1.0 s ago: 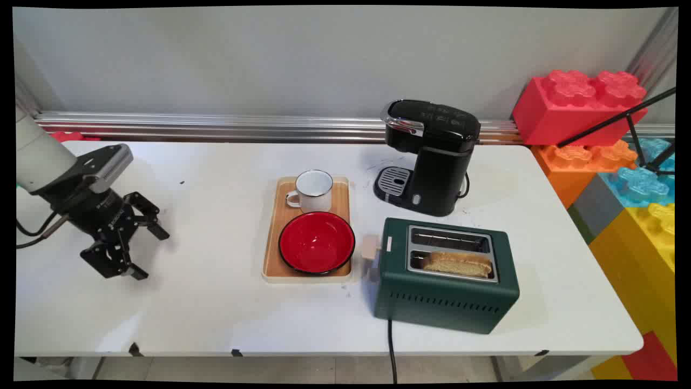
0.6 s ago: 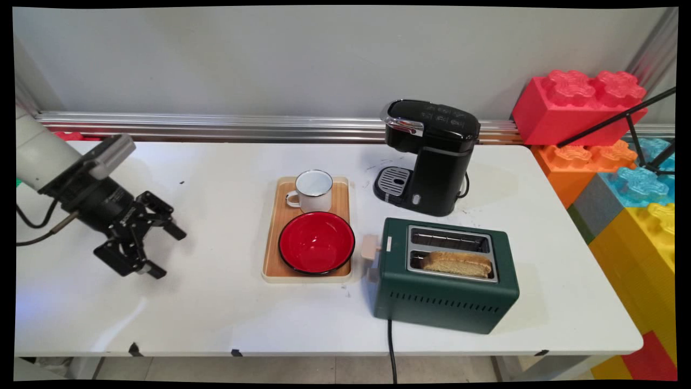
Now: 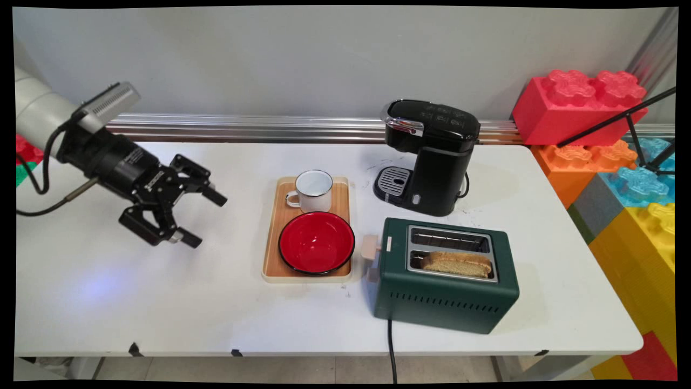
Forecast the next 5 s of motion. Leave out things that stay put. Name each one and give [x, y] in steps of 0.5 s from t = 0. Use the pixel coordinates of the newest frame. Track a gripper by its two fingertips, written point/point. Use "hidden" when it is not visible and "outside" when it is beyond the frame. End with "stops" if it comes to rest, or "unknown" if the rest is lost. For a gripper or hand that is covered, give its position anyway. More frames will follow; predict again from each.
beige toaster lever: [369, 246] [369, 246] [369, 246] [369, 246] [369, 246] [369, 246] [369, 246] [369, 248] [368, 254] [367, 262] [368, 265]
black two-finger gripper: [223, 203]/[199, 244] [239, 201]/[222, 226] [242, 210]/[238, 215] [268, 207]/[264, 212] [314, 215]/[310, 220] [350, 226]/[347, 232] [365, 234]/[362, 240] [372, 239]/[369, 246] [376, 245]/[371, 252] [373, 253]/[368, 260] [374, 256]/[369, 263]

